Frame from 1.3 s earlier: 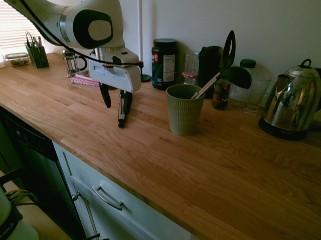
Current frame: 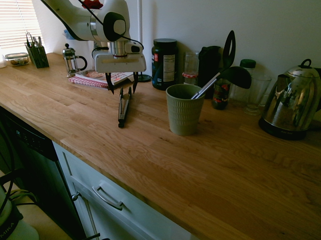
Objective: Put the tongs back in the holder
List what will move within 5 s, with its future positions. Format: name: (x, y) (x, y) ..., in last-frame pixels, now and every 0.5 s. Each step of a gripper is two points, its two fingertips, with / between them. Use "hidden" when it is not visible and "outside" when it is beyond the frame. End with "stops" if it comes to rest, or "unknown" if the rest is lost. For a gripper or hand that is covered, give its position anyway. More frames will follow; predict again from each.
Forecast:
black and steel tongs: (124, 106) (124, 106) (124, 106) (124, 106) (124, 106) (123, 103) (120, 93) (118, 84) (134, 46) (166, 28) (193, 26)
robot gripper: (113, 94)/(134, 94) (110, 97)/(130, 96) (106, 99)/(127, 98) (104, 102)/(125, 100) (106, 103)/(123, 102) (110, 100)/(120, 99) (112, 90)/(119, 89) (115, 80)/(118, 80) (133, 41)/(136, 41) (168, 16)/(172, 16) (196, 13)/(200, 14)

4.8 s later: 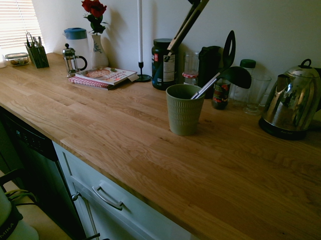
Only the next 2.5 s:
black and steel tongs: (189, 21) (200, 35) (208, 49) (199, 68) (197, 76) (198, 80)
robot gripper: (193, 5)/(197, 5) (201, 25)/(204, 26) (206, 45)/(209, 46) (197, 64)/(200, 64) (192, 68)/(196, 69) (185, 40)/(193, 42)

